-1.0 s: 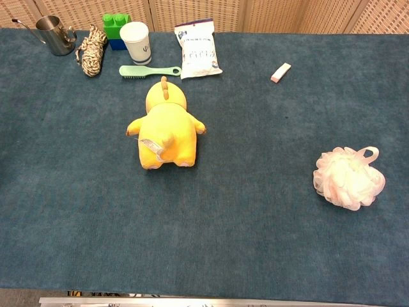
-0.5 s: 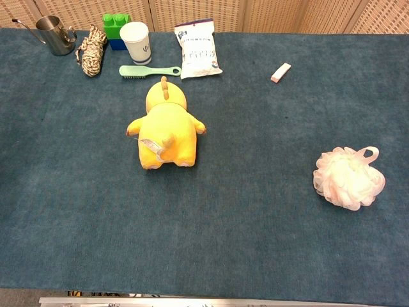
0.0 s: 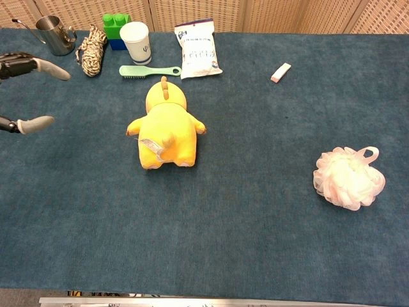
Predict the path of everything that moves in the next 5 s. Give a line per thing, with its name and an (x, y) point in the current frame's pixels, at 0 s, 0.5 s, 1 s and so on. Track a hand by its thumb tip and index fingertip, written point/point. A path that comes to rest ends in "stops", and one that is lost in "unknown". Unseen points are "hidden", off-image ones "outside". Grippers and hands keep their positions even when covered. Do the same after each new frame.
white five-fingered robot hand: (53, 119)/(70, 78) (103, 125)/(139, 83) (145, 159)/(189, 99) (163, 180)/(205, 130) (171, 180)/(207, 132) (171, 184)/(213, 125) (180, 198)/(216, 135) (183, 193)/(216, 132) (193, 202)/(230, 136) (193, 203)/(227, 143) (190, 182)/(218, 118)

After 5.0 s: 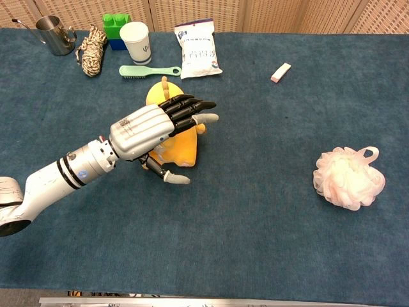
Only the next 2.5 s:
white five-fingered robot hand: (190, 182)/(218, 118) (194, 198)/(226, 134) (185, 179)/(211, 117) (168, 144)/(187, 77) (77, 123)/(86, 49) (15, 131)/(4, 56)

